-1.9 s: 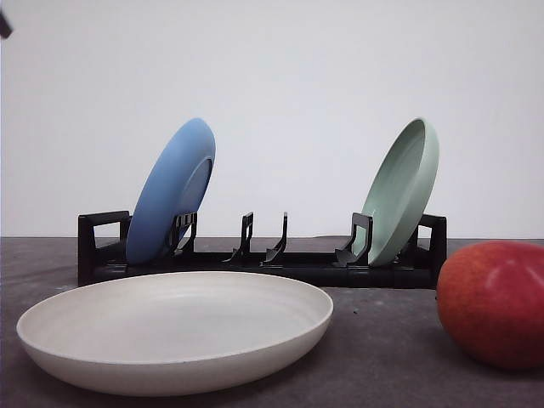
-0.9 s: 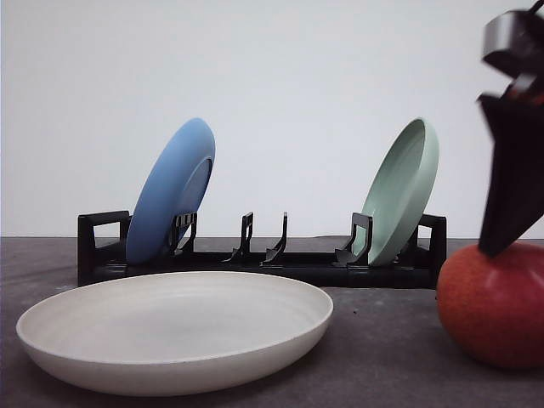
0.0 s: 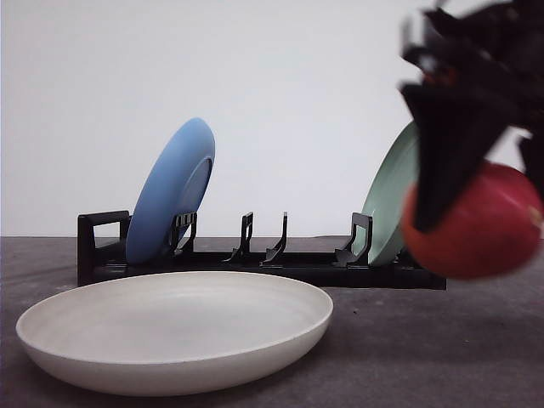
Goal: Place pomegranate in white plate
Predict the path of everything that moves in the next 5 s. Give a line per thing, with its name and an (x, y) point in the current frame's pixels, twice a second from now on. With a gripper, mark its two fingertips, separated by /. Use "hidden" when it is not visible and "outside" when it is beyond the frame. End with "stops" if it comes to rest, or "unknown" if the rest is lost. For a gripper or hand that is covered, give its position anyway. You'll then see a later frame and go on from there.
red pomegranate: (472, 220) (274, 232) (209, 289) (205, 287) stops
robot's right gripper: (434, 247)/(493, 264) (225, 246)/(288, 259) (151, 313)/(217, 317) (133, 310)/(220, 315) (142, 165)/(217, 186) (250, 135)/(311, 164) (448, 138)/(505, 164) outside outside stops

